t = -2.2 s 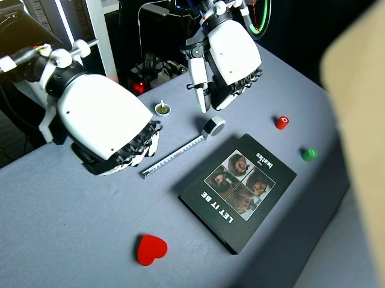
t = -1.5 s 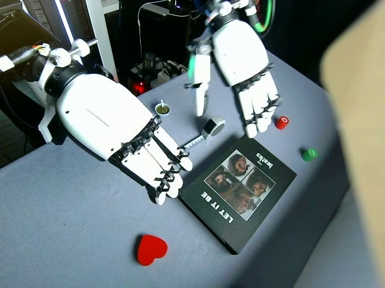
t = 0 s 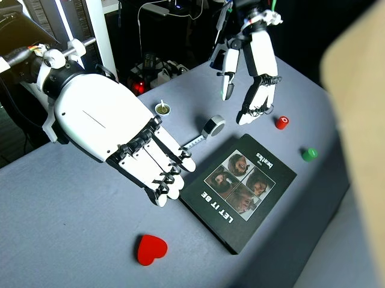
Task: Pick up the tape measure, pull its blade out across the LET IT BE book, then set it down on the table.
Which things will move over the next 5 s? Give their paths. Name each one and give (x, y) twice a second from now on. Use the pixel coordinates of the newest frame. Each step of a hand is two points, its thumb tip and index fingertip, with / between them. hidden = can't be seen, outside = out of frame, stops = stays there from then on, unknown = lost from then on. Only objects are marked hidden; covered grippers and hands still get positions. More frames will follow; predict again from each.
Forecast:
grey and black tape measure: (214, 127) (214, 127) (214, 127) (214, 127) (212, 126) (212, 126) (213, 126) (212, 126) (210, 124) (217, 120) (244, 117)
left robot hand: (143, 142)/(192, 169) (142, 137)/(191, 164) (142, 137)/(190, 165) (142, 137)/(191, 163) (142, 137)/(191, 163) (142, 137)/(190, 162) (142, 137)/(190, 162) (142, 137)/(190, 162) (142, 137)/(190, 162) (146, 134)/(194, 158) (165, 128)/(210, 152)
right robot hand: (225, 99)/(240, 123) (220, 105)/(235, 125) (221, 111)/(234, 130) (215, 111)/(228, 130) (210, 112)/(223, 130) (207, 113)/(220, 131) (207, 116)/(220, 134) (207, 118)/(220, 136) (205, 118)/(216, 134) (212, 116)/(221, 131) (237, 110)/(248, 129)

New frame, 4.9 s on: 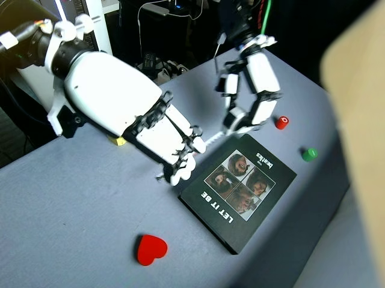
grey and black tape measure: (235, 119) (272, 111) (276, 111) (278, 110) stops
left robot hand: (155, 127)/(203, 151) (202, 131)/(237, 157) (229, 140)/(262, 163) (232, 155)/(259, 176) (232, 162)/(255, 184) (230, 167)/(250, 186) (228, 169)/(247, 187) (227, 170)/(244, 187) (226, 171)/(242, 187) (224, 173)/(236, 185) (222, 175)/(228, 183)
right robot hand: (229, 112)/(238, 130) (264, 106)/(277, 124) (267, 107)/(281, 124) (269, 107)/(283, 124) (269, 107)/(283, 124) stops

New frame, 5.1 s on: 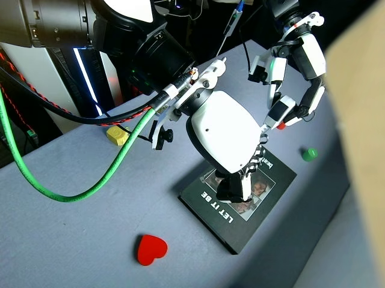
grey and black tape measure: (279, 111) (279, 111) (278, 112) (278, 112) (278, 112) (279, 112) (279, 112) (279, 112) (282, 113) (288, 118) (286, 127)
left robot hand: (221, 176)/(227, 183) (214, 187)/(220, 194) (207, 197)/(212, 205) (202, 207)/(206, 215) (197, 215)/(202, 224) (193, 223)/(198, 232) (190, 228)/(195, 237) (187, 227)/(203, 239) (187, 215)/(229, 232) (195, 190)/(252, 204) (186, 169)/(235, 181)
right robot hand: (271, 108)/(286, 124) (270, 108)/(285, 125) (269, 108)/(284, 125) (268, 108)/(284, 125) (269, 108)/(284, 125) (269, 108)/(285, 125) (269, 109)/(285, 125) (269, 109)/(285, 125) (273, 110)/(288, 126) (279, 114)/(294, 128) (277, 122)/(291, 136)

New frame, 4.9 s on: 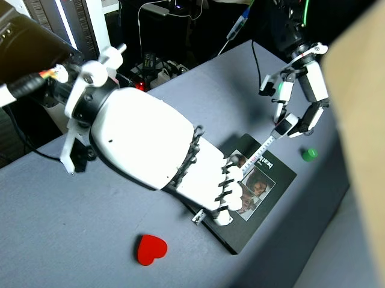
grey and black tape measure: (285, 126) (287, 129) (283, 129) (283, 128) (275, 120) (256, 107) (248, 114) (241, 122) (242, 126) stops
left robot hand: (192, 168)/(241, 179) (166, 163)/(217, 178) (166, 128)/(216, 138) (157, 126)/(205, 141) (154, 128)/(203, 144) (154, 128)/(203, 145) (154, 128)/(202, 144) (154, 128)/(202, 144) (154, 128)/(202, 144) (153, 129)/(199, 145) (144, 136)/(182, 148)
right robot hand: (276, 121)/(290, 136) (278, 125)/(291, 139) (274, 125)/(288, 139) (274, 123)/(287, 138) (268, 114)/(281, 131) (251, 100)/(261, 117) (242, 109)/(252, 123) (236, 116)/(247, 130) (242, 118)/(252, 134) (273, 114)/(297, 132) (283, 116)/(314, 128)

